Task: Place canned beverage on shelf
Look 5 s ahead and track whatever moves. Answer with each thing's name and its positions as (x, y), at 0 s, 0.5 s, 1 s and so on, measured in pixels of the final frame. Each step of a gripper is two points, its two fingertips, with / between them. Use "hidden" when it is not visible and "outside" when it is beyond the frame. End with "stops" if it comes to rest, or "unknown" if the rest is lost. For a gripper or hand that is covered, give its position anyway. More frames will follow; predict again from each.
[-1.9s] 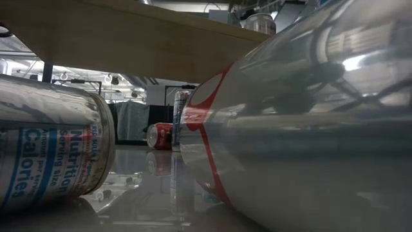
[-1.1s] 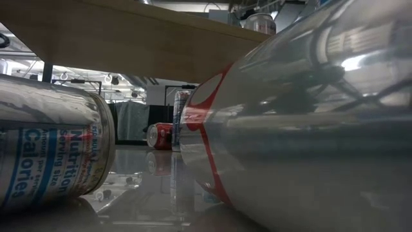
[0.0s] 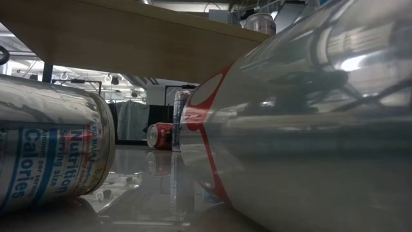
green beverage can: hidden hidden hidden hidden hidden (246, 3) (251, 6) (255, 8) stops

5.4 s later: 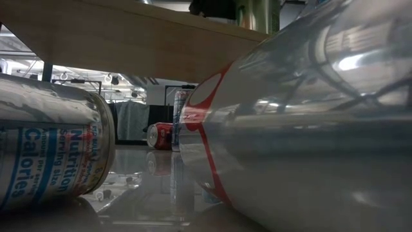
robot gripper: (235, 16)/(279, 2) outside outside outside (212, 18)/(279, 11) (216, 15)/(279, 12) (220, 13)/(279, 12) (221, 8)/(280, 12) outside outside outside

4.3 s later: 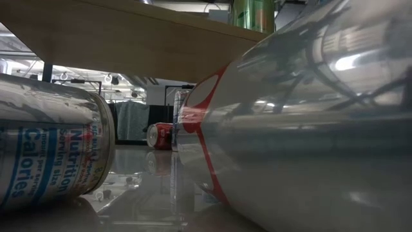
green beverage can: (253, 8) (253, 8) (254, 7) (254, 7) (267, 6) (289, 7) (291, 8) stops

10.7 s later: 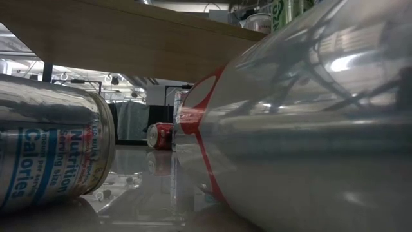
blue beverage can: hidden hidden hidden (288, 8) hidden (219, 3) (230, 5) (234, 10) (231, 15) (230, 18) (226, 20)

